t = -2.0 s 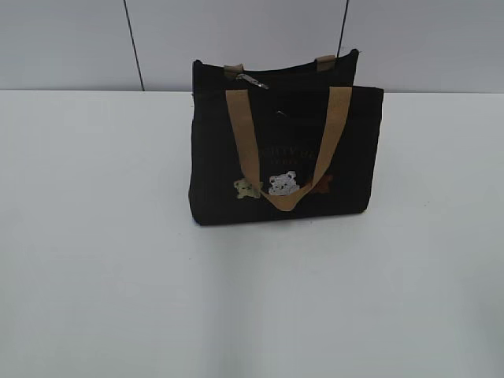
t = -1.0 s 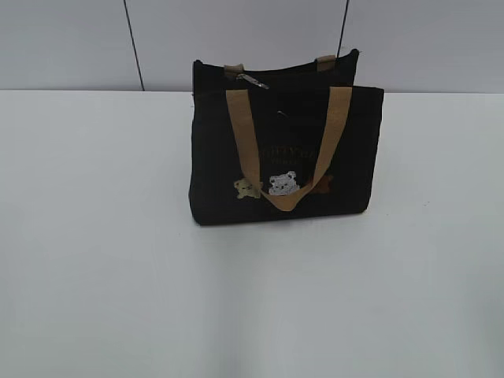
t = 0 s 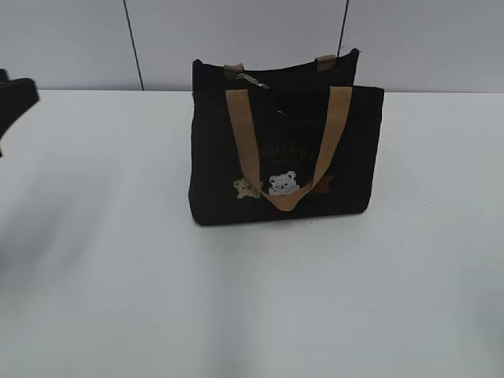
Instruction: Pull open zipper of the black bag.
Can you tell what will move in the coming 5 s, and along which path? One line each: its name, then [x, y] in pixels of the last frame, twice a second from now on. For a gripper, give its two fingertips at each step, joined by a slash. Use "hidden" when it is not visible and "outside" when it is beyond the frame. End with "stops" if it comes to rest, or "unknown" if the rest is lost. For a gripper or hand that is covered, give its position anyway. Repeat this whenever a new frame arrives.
robot's left gripper: outside/[16, 81] [111, 59]/[131, 78] [171, 67]/[181, 90] [217, 77]/[222, 93] [218, 87]/[219, 88] stops
robot's right gripper: outside outside outside outside outside outside outside outside outside [318, 65]/[344, 36] [254, 97]/[274, 66]

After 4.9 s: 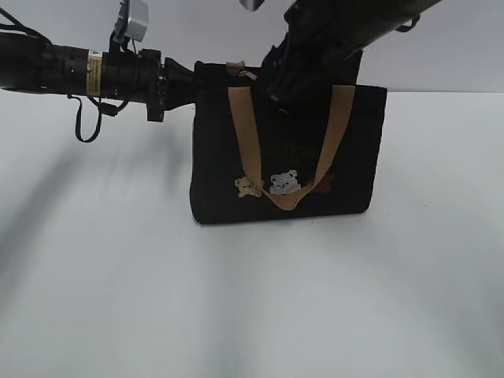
metal zipper pull: [254, 78] [254, 78] [254, 78] [255, 78] [280, 67] [341, 65] [352, 72] [344, 76] stops
robot's left gripper: [219, 88]/[219, 89] [219, 88]/[219, 89] [219, 88]/[219, 89] [219, 88]/[219, 89] [220, 87]/[220, 88] [219, 90]/[220, 91] [219, 90]/[220, 91] [215, 73]/[220, 84] [179, 3]/[193, 11] outside [32, 90]/[70, 87]
robot's right gripper: [256, 91]/[277, 60] [252, 93]/[271, 66] [256, 89]/[265, 76] [261, 83]/[261, 83] [293, 64]/[293, 64] [364, 62]/[364, 62] [367, 63]/[368, 62] [353, 70]/[382, 56] [353, 76]/[384, 62] [366, 56]/[398, 40] [375, 59]/[407, 44]

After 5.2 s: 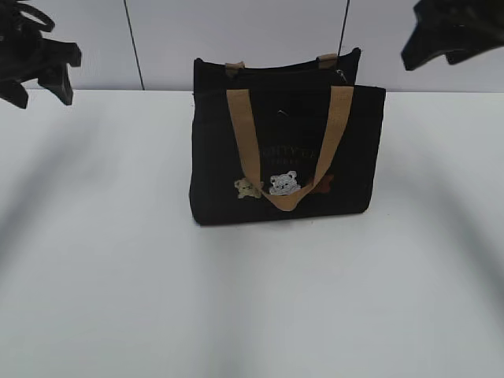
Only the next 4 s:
robot's left gripper: [35, 101]/[75, 98] outside/[4, 103] outside outside stops
robot's right gripper: [401, 64]/[439, 58] outside outside outside stops

